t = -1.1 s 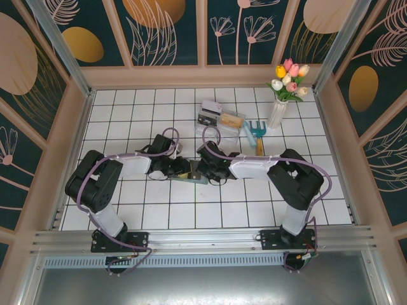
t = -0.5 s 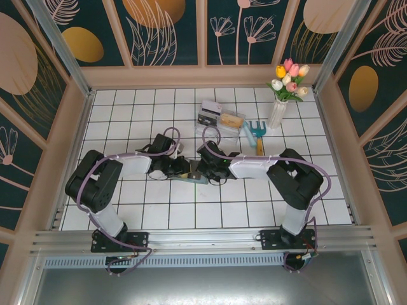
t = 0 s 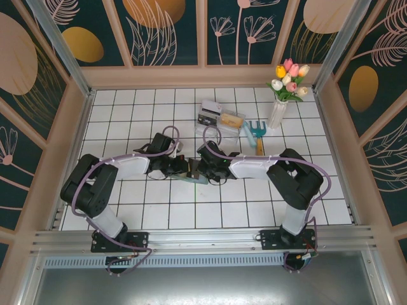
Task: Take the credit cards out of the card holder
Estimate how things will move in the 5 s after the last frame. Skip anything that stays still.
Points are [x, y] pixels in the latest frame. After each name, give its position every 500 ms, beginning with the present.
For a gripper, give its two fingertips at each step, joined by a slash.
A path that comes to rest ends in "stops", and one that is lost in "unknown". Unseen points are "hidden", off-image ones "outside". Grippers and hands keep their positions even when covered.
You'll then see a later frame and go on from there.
black credit card: [193, 168] [184, 163] [183, 147] [191, 128] [189, 124] [192, 121] [201, 114] [203, 114] [204, 118] [206, 120] [207, 121]
robot's left gripper: [189, 168]/[189, 168] [179, 166]/[179, 166] [180, 144]/[181, 144] [186, 128]/[186, 128] [184, 125]/[185, 125] [181, 128]/[183, 126] [151, 139]/[169, 131] [145, 139]/[164, 133] [147, 142]/[166, 135] stops
robot's right gripper: [200, 170]/[201, 170] [201, 168]/[203, 169] [198, 138]/[205, 142] [198, 126]/[201, 128] [195, 125]/[196, 126] [195, 125]/[195, 125] [206, 113]/[207, 113] [206, 113]/[206, 112] [208, 116]/[208, 115] [210, 118]/[210, 118] [210, 115]/[211, 111]

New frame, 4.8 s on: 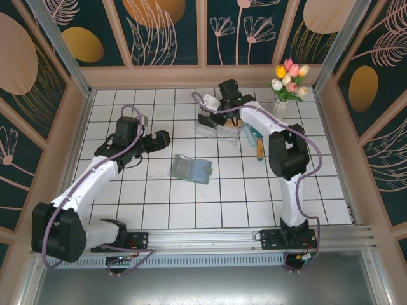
green and blue card holder: [191, 169] [191, 169] [191, 169] [192, 169] [194, 168] [193, 159] stops
robot's left gripper: [148, 141]/[167, 136] [150, 144]/[169, 138] [162, 154]/[175, 149] [171, 165]/[179, 160] [183, 166]/[183, 165] [184, 154]/[185, 153] [157, 140]/[174, 132] [106, 130]/[127, 118] [94, 148]/[115, 136] [101, 142]/[123, 135] [107, 140]/[129, 135]
robot's right gripper: [210, 116]/[211, 113] [210, 112]/[212, 108] [224, 126]/[232, 125] [240, 139]/[247, 143] [243, 140]/[250, 144] [242, 141]/[249, 146] [258, 133]/[271, 141] [290, 129]/[311, 142] [289, 142]/[311, 151] [279, 137]/[301, 141] [277, 136]/[299, 139]

